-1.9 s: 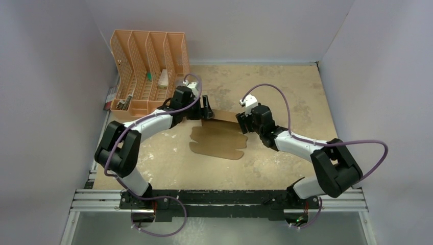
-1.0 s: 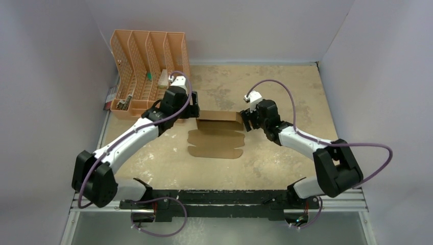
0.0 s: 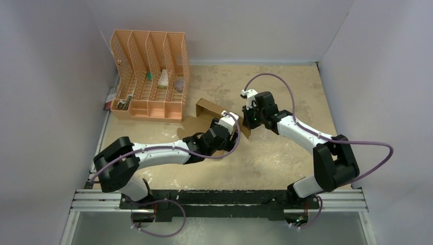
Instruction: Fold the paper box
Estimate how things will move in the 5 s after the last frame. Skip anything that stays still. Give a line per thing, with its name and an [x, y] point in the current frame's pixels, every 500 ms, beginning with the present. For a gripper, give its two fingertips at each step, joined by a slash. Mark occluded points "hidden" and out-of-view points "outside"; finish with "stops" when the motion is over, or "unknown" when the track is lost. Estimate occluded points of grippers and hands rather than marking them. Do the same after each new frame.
robot's left gripper: [222, 131]/[234, 139] [221, 132]/[233, 141] [223, 130]/[234, 138] [225, 133]/[232, 137] [222, 134]/[226, 137] [218, 128]/[227, 132] [225, 131]/[237, 138] [224, 130]/[234, 135] [219, 124]/[230, 127] [219, 129]/[229, 131] [213, 119]/[226, 120]

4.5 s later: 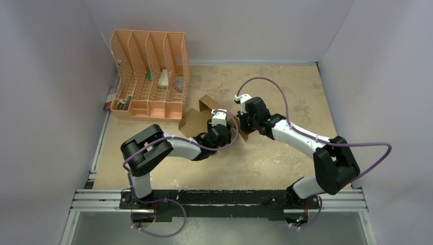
brown cardboard box: [212, 123] [212, 123] [211, 123] [211, 123] [211, 124] [217, 128] [219, 130] stops
robot's left gripper: [219, 129]/[229, 131] [213, 118]/[226, 119] [187, 94]/[202, 93] [194, 98]/[207, 97] [197, 104]/[209, 103] [199, 116]/[210, 113] [199, 119]/[210, 115] [196, 118]/[208, 116] [190, 110]/[202, 107] [194, 114]/[206, 111] [198, 115]/[209, 111]
robot's right gripper: [242, 127]/[242, 127] [243, 124]/[243, 124] [243, 123]/[243, 123] [243, 122]/[243, 122] [243, 118]/[243, 118] [237, 117]/[237, 117] [233, 120]/[237, 119] [233, 122]/[242, 117] [249, 112]/[260, 106] [250, 122]/[258, 118] [236, 128]/[243, 122]

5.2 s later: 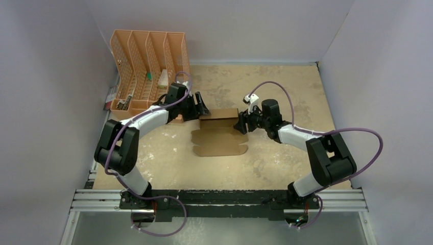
brown cardboard box: [220, 132] [219, 132] [219, 133] [219, 133] [211, 134] [208, 137] [206, 139] [207, 139] [210, 138] [214, 134] [213, 135]
robot's left gripper: [199, 117]/[210, 113] [196, 118]/[208, 115] [196, 93]/[209, 92] [207, 105]/[218, 105] [216, 108]/[226, 108] [212, 111]/[222, 110] [186, 107]/[201, 107] [184, 120]/[199, 118] [189, 124]/[202, 122] [189, 128]/[202, 125] [182, 96]/[197, 97]
robot's right gripper: [234, 126]/[241, 121] [233, 126]/[240, 120] [248, 115]/[258, 108] [251, 118]/[260, 114] [238, 123]/[245, 117] [234, 124]/[241, 118] [233, 130]/[240, 124] [229, 131]/[235, 124] [223, 130]/[229, 122] [224, 124]/[229, 118] [227, 121]/[235, 112]

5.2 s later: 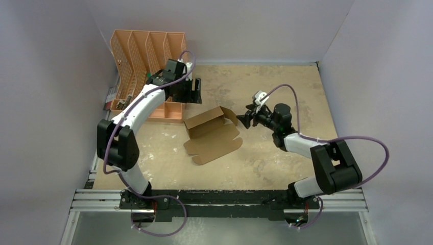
brown cardboard box: [212, 135] [212, 135] [208, 137] [206, 140] [211, 140] [217, 140] [220, 140] [220, 138] [222, 135] [226, 133] [229, 134]
robot's left gripper: [187, 101]/[201, 102] [196, 107]/[209, 107] [200, 115]/[211, 115] [202, 119]/[213, 118] [206, 120]/[215, 118] [208, 121]/[217, 118] [210, 119]/[219, 115] [212, 117]/[220, 112] [214, 115]/[222, 109] [217, 117]/[225, 111] [209, 117]/[220, 114]
robot's right gripper: [236, 115]/[245, 107] [242, 114]/[249, 108] [226, 124]/[232, 116] [220, 128]/[225, 118] [214, 125]/[220, 116] [216, 121]/[220, 115] [219, 116]/[221, 114] [221, 113]/[222, 112] [223, 111]/[224, 110] [225, 113]/[229, 111] [223, 119]/[231, 114]

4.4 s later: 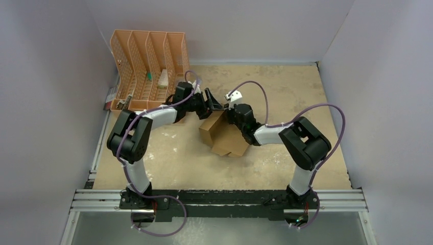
brown cardboard box: [225, 133] [228, 134] [230, 134] [230, 134] [230, 135] [226, 132] [227, 131] [232, 124] [235, 120] [231, 118] [229, 118]
robot's left gripper: [217, 116]/[225, 110] [213, 119]/[223, 115] [207, 115]/[221, 113] [205, 122]/[221, 122] [208, 127]/[219, 127] [202, 129]/[212, 126] [204, 130]/[213, 127] [196, 124]/[209, 121] [181, 116]/[197, 117] [181, 114]/[196, 116] [184, 102]/[199, 107]
robot's right gripper: [225, 111]/[228, 109] [223, 116]/[230, 111] [229, 123]/[240, 116] [242, 126]/[258, 121] [248, 125]/[264, 123] [243, 129]/[256, 128] [239, 125]/[246, 125] [243, 110]/[243, 110] [240, 100]/[240, 100] [227, 102]/[228, 98] [250, 108]/[258, 97]

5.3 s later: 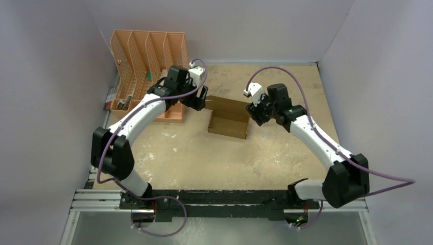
brown cardboard box: [229, 118] [229, 118] [230, 117] [230, 115] [229, 116] [227, 121] [225, 128] [223, 135] [222, 140] stops
robot's left gripper: [192, 99]/[205, 105] [203, 99]/[212, 105] [210, 105]/[211, 106] [211, 109]/[212, 109] [214, 110]/[215, 110] [209, 120]/[210, 120] [204, 128]/[206, 128] [202, 129]/[204, 129] [201, 131]/[203, 132] [190, 132]/[202, 134] [182, 121]/[200, 119]
robot's right gripper: [253, 117]/[260, 109] [252, 114]/[255, 112] [253, 115]/[253, 115] [252, 111]/[252, 111] [249, 111]/[249, 111] [245, 119]/[245, 119] [235, 120]/[244, 119] [232, 120]/[246, 119] [237, 121]/[249, 123] [236, 137]/[246, 137] [236, 132]/[247, 130]

